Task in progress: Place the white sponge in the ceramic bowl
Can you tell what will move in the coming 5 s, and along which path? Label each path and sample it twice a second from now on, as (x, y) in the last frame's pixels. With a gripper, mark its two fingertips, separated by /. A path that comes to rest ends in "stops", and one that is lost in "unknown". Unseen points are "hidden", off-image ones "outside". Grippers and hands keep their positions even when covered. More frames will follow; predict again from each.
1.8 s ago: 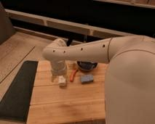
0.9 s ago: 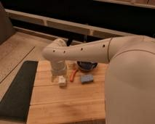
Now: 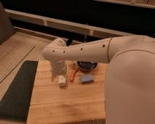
robot's right gripper: (54, 81)/(69, 79) (54, 65)/(68, 61) (57, 60)/(71, 57) (69, 65)/(83, 63) (79, 64)/(92, 65) (81, 64)/(95, 66) (82, 65)/(96, 68) (82, 69)/(94, 72) (83, 72)/(95, 72) (81, 75)/(93, 74) (80, 76)/(92, 74)

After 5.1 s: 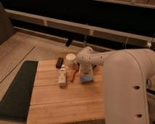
blue-grey sponge: (86, 79) (87, 79) (87, 78) (87, 75) (85, 70) (85, 65) (88, 61) (92, 61) (94, 62) stops
robot's right gripper: (80, 76)/(92, 75) (79, 79)/(91, 77) (83, 79)/(89, 78) (85, 73)/(86, 73) (81, 68)/(82, 68) (84, 59)/(85, 58) (86, 57)/(87, 57) (90, 61)/(90, 61) (91, 61)/(92, 61) stops

